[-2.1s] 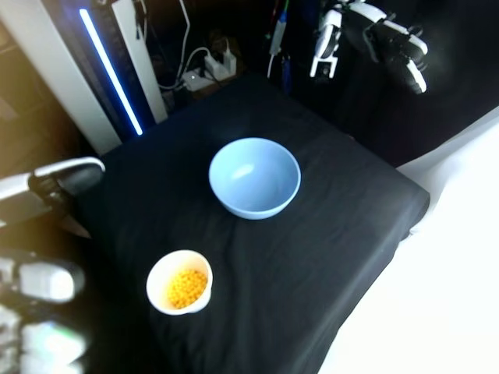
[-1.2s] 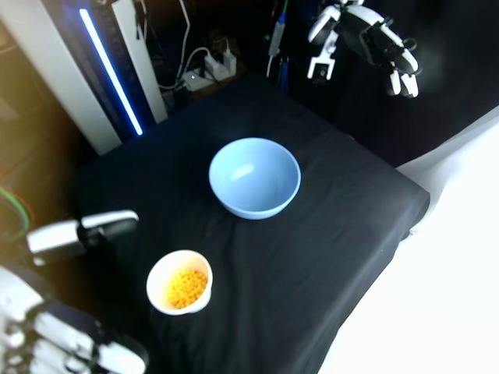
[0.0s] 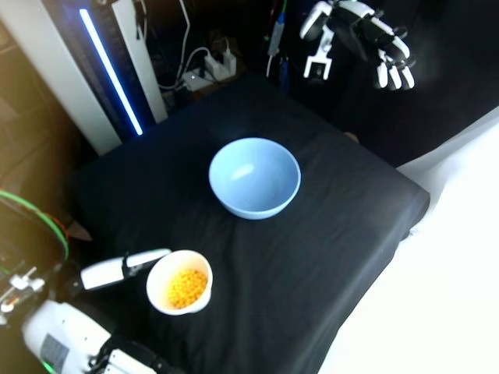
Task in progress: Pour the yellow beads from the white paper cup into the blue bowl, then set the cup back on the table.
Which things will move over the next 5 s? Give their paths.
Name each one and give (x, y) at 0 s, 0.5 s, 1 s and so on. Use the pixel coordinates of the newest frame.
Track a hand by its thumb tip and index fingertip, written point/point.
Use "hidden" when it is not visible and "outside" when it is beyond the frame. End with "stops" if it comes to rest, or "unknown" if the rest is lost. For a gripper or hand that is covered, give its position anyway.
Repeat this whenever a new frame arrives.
white paper cup: (179, 282) (179, 282) (180, 281) (180, 280) (180, 280) (177, 276) (174, 273) (189, 253) (209, 230) (223, 217) (236, 213)
yellow beads: (186, 288) (186, 288) (186, 288) (186, 287) (186, 286) (182, 285) (177, 283) hidden hidden hidden hidden
left robot hand: (170, 252)/(193, 372) (172, 236)/(203, 371) (180, 237)/(211, 352) (188, 238)/(219, 332) (196, 238)/(226, 313) (193, 239)/(219, 303) (191, 239)/(212, 293) (196, 228)/(226, 274) (203, 214)/(246, 254) (212, 206)/(262, 245) (224, 202)/(273, 238)
right robot hand: (303, 37)/(407, 57) (305, 41)/(408, 57) (304, 44)/(406, 57) (303, 48)/(405, 57) (302, 51)/(403, 57) (302, 56)/(399, 64) (301, 61)/(395, 71) (300, 63)/(393, 74) (298, 65)/(392, 76) (298, 67)/(391, 77) (297, 69)/(390, 77)

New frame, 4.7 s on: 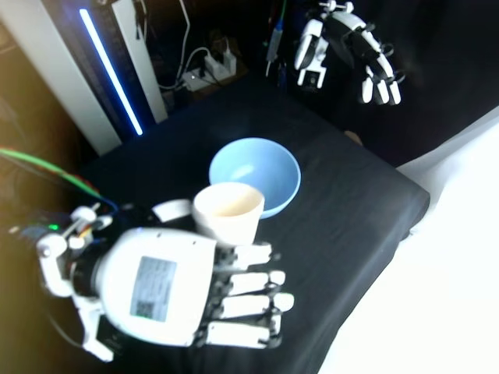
white paper cup: (228, 216) (241, 210) (247, 205) (252, 201) (254, 196) (252, 193) (249, 196) (246, 205) (242, 215) (239, 220) (234, 217)
left robot hand: (216, 205)/(267, 245) (229, 200)/(278, 234) (232, 197)/(284, 219) (233, 195)/(290, 210) (233, 192)/(293, 203) (230, 190)/(292, 203) (227, 195)/(290, 215) (223, 205)/(283, 234) (219, 214)/(279, 245) (215, 219)/(272, 251) (211, 217)/(266, 249)
right robot hand: (298, 69)/(391, 77) (296, 70)/(389, 77) (295, 73)/(385, 81) (294, 74)/(384, 82) (293, 74)/(382, 84) (293, 74)/(380, 86) stops

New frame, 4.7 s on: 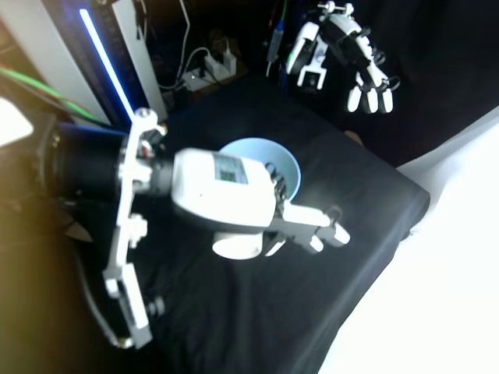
white paper cup: (238, 221) (232, 215) (226, 208) (221, 202) (207, 231) (193, 261) (179, 291) (179, 303) (180, 315) (182, 317) (188, 311)
left robot hand: (214, 221)/(267, 252) (209, 214)/(265, 247) (204, 208)/(263, 242) (199, 201)/(261, 236) (201, 219)/(249, 260) (204, 238)/(236, 285) (207, 256)/(224, 309) (206, 270)/(219, 320) (204, 281)/(215, 329) (204, 283)/(216, 334) (205, 276)/(230, 349)
right robot hand: (289, 73)/(379, 87) (290, 74)/(378, 87) (291, 75)/(377, 87) (292, 76)/(376, 87) (290, 78)/(374, 90) (288, 80)/(372, 93) (286, 83)/(370, 96) (283, 83)/(368, 97) (279, 83)/(365, 100) stops

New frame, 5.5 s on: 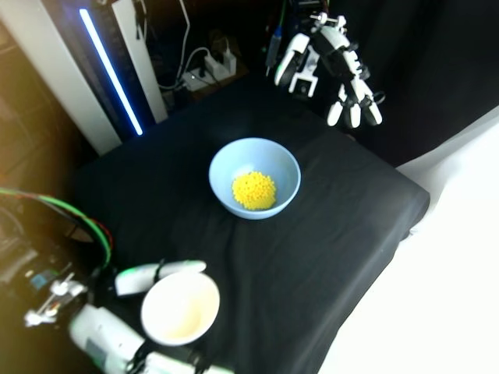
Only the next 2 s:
white paper cup: (180, 309) (173, 316) (176, 300) (172, 307) (172, 307)
left robot hand: (204, 266)/(234, 372) (199, 273)/(211, 372) (192, 237)/(217, 372) (183, 235)/(209, 372) (151, 216)/(204, 358)
right robot hand: (278, 85)/(361, 101) (276, 85)/(360, 101) (274, 87)/(359, 103) (276, 87)/(360, 103) (278, 83)/(373, 97)

